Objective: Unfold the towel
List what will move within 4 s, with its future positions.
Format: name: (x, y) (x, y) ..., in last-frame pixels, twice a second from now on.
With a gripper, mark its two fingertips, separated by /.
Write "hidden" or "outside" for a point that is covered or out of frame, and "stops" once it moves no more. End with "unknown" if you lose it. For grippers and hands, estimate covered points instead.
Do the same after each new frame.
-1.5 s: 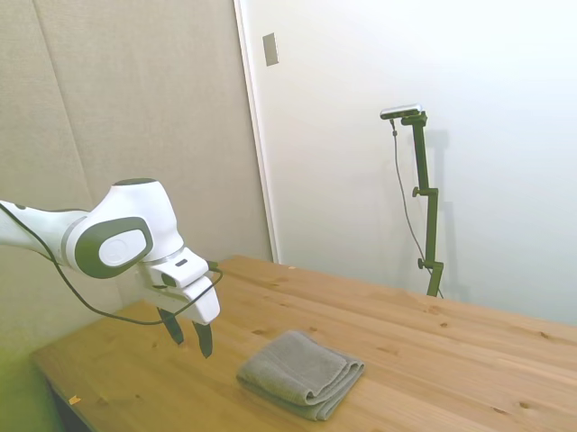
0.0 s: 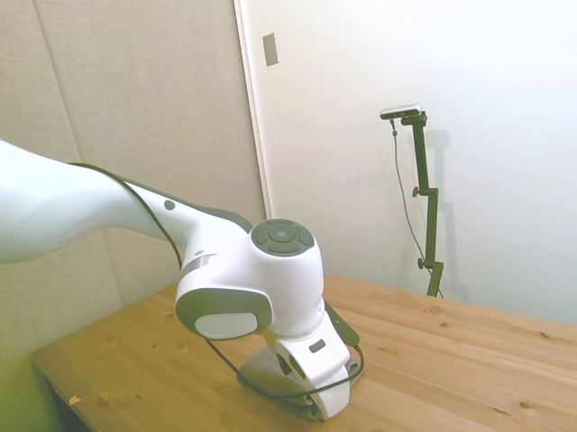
gray towel: (301, 374) (301, 374) (301, 374) (300, 374) (297, 370) (285, 355) (279, 356) (272, 361) (270, 363)
gripper: (317, 410)/(290, 373) (323, 410)/(297, 374) (316, 403)/(294, 374) (310, 395)/(299, 380) (301, 357)/(300, 355) (250, 293)/(250, 293) (220, 295)/(220, 295) (208, 296)/(204, 295) (228, 304)/(211, 298)

